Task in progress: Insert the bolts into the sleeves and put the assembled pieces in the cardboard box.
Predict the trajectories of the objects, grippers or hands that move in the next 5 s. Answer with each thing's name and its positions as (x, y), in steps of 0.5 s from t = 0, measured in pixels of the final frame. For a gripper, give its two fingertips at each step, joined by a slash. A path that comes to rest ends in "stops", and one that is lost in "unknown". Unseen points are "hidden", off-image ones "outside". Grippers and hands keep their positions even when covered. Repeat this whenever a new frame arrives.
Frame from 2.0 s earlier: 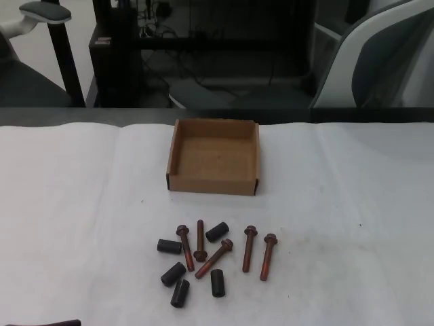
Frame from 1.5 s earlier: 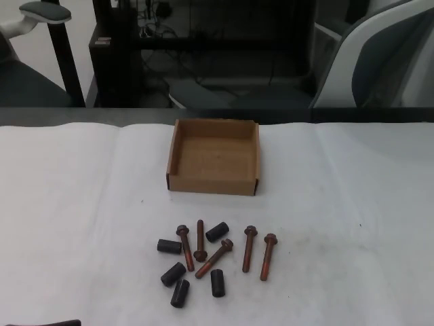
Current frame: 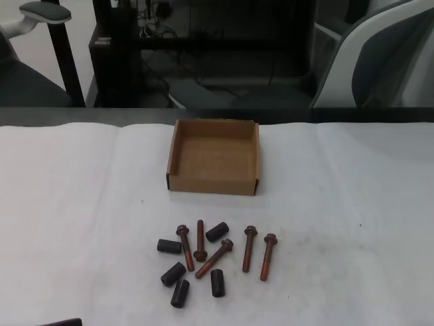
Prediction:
rusty bolt: (268, 256) (268, 256) (268, 256) (268, 256) (268, 256) (268, 256) (268, 256) (277, 249) (303, 242) (320, 257) (313, 264)
robot's left gripper: outside outside outside outside outside outside outside (63, 325)/outside outside (86, 296)/(125, 309) (123, 257)/(156, 274)
robot's right gripper: outside (354, 301)/(391, 309) (274, 243)/(306, 245) (264, 245)/(296, 246) (257, 261)/(288, 260) (253, 263)/(284, 262) (262, 261)/(275, 261) (262, 244)/(269, 243) (298, 241)/(306, 241) (316, 260)/(323, 260) (308, 267)/(315, 267)

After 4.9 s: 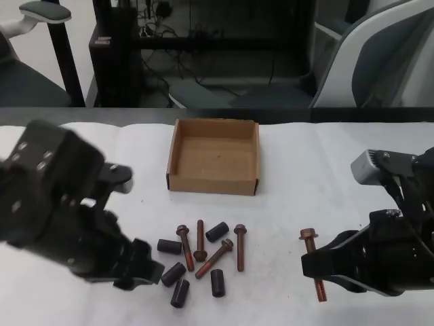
rusty bolt: (314, 264) (311, 267) (307, 271) (305, 274) (305, 274) (304, 272) (302, 268) (301, 264) (301, 261) (285, 212) (263, 151)
black sleeve: (173, 274) (173, 274) (173, 274) (173, 274) hidden hidden hidden hidden hidden hidden (206, 219)
black sleeve: (180, 293) (180, 293) (180, 293) (183, 294) (190, 296) (194, 296) (195, 297) stops
robot's left gripper: (116, 263)/(152, 276) (137, 258)/(161, 285) (153, 255)/(178, 282) (159, 253)/(182, 279) (160, 264)/(178, 286) (166, 266)/(183, 288) (164, 278)/(172, 291) (165, 278)/(173, 290) (163, 274)/(171, 285) (176, 264)/(187, 276) (198, 226)/(210, 234)
robot's right gripper: (309, 266)/(316, 265) (305, 270)/(312, 269) (299, 276)/(306, 275) (299, 277)/(306, 276) (299, 277)/(306, 276) (298, 275)/(305, 274) (294, 267)/(301, 266) (294, 267)/(301, 266) (294, 266)/(301, 265) (286, 230)/(292, 230) (259, 153)/(264, 156)

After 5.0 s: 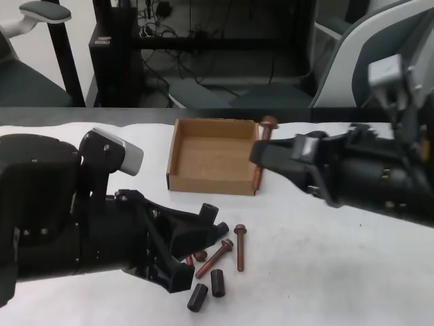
rusty bolt: (263, 151) (218, 118) (209, 128) (204, 138) (203, 147) (200, 153) (197, 159) (194, 162) hidden hidden (195, 187)
black sleeve: (206, 219) (203, 213) (201, 201) (200, 193) (199, 193) (196, 192) (194, 191) (193, 191) hidden hidden hidden
robot's left gripper: (198, 226)/(210, 234) (195, 221)/(208, 228) (196, 201)/(209, 208) (195, 201)/(208, 207) (194, 200)/(207, 206) (189, 194)/(203, 199) (188, 195)/(202, 200) (187, 194)/(200, 199) (186, 193)/(200, 197) (187, 187)/(201, 192) (188, 186)/(202, 192)
robot's right gripper: (259, 153)/(264, 156) (214, 118)/(219, 121) (204, 125)/(210, 128) (197, 135)/(203, 137) (199, 146)/(205, 148) (194, 149)/(201, 150) (188, 159)/(196, 159) (186, 171)/(194, 170) (157, 172)/(199, 168) (170, 176)/(214, 172) (182, 171)/(228, 169)

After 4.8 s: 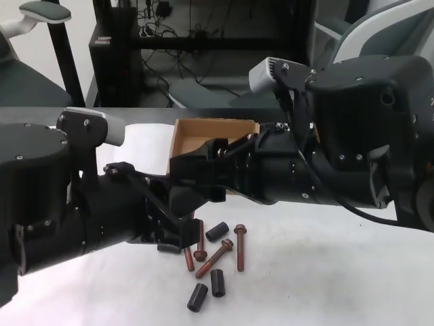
rusty bolt: (194, 194) (196, 177) (205, 159) (211, 148) (201, 155) (204, 160) stops
black sleeve: hidden hidden (207, 154) (213, 143) (204, 149) (208, 155) stops
robot's left gripper: (189, 183)/(203, 188) (182, 189)/(196, 197) (205, 156)/(217, 160) (213, 141)/(224, 144) (201, 148)/(211, 151) (195, 153)/(218, 158) (189, 114)/(215, 121) (153, 162)/(181, 172) (126, 258)/(157, 279) (125, 245)/(158, 265) (123, 243)/(156, 262)
robot's right gripper: (174, 175)/(220, 172) (231, 166)/(277, 166) (291, 262)/(335, 243) (307, 286)/(348, 259) (302, 285)/(342, 258) (301, 284)/(341, 257) (307, 279)/(348, 252) (326, 270)/(371, 246) (358, 299)/(402, 281) (352, 296)/(396, 285) (295, 270)/(343, 263)

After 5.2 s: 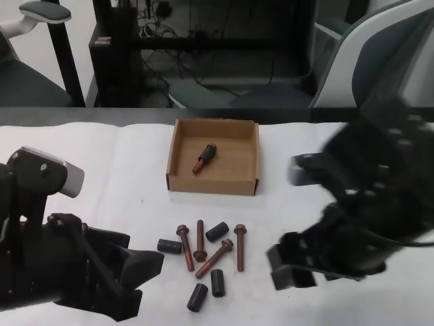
rusty bolt: (241, 247) (241, 247) (241, 247) (241, 247) (241, 247) (241, 247) (241, 247) (241, 247) (241, 244) (240, 240) (250, 220)
robot's left gripper: (123, 243)/(156, 262) (123, 243)/(155, 262) (123, 242)/(155, 262) (123, 242)/(155, 262) (123, 241)/(155, 264) (123, 240)/(155, 263) (126, 231)/(158, 254) (126, 231)/(158, 254) (126, 231)/(158, 254) (126, 231)/(158, 254) (122, 227)/(154, 253)
robot's right gripper: (279, 282)/(327, 272) (228, 256)/(270, 244) (223, 262)/(263, 249) (234, 264)/(259, 251) (235, 269)/(259, 256) (228, 251)/(253, 240) (224, 246)/(252, 241) (234, 255)/(263, 250) (231, 252)/(252, 248) (238, 251)/(245, 249) (245, 217)/(252, 216)

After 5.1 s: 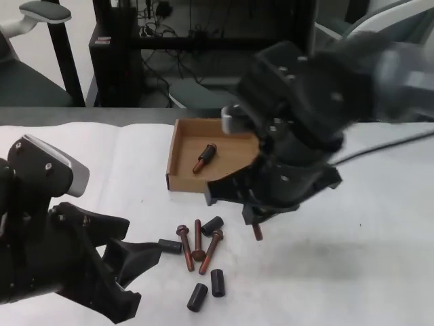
rusty bolt: (253, 215) (278, 231) (277, 230) (267, 236) (265, 239) (263, 241) (263, 241) (261, 239) (260, 237) stops
robot's left gripper: (122, 227)/(154, 253) (132, 255)/(160, 281) (163, 221)/(171, 259) (165, 208)/(163, 244) (164, 235)/(159, 269) (169, 227)/(165, 259) (170, 230)/(166, 261) (170, 231)/(166, 262) (175, 231)/(172, 253) (176, 229)/(174, 262) (174, 240)/(171, 272)
robot's right gripper: (249, 216)/(257, 215) (283, 238)/(291, 237) (273, 235)/(280, 234) (263, 245)/(270, 242) (262, 246)/(268, 243) (260, 248)/(266, 245) (260, 248)/(266, 245) (259, 248)/(266, 245) (258, 246)/(265, 243) (256, 242)/(263, 239) (256, 242)/(263, 239)

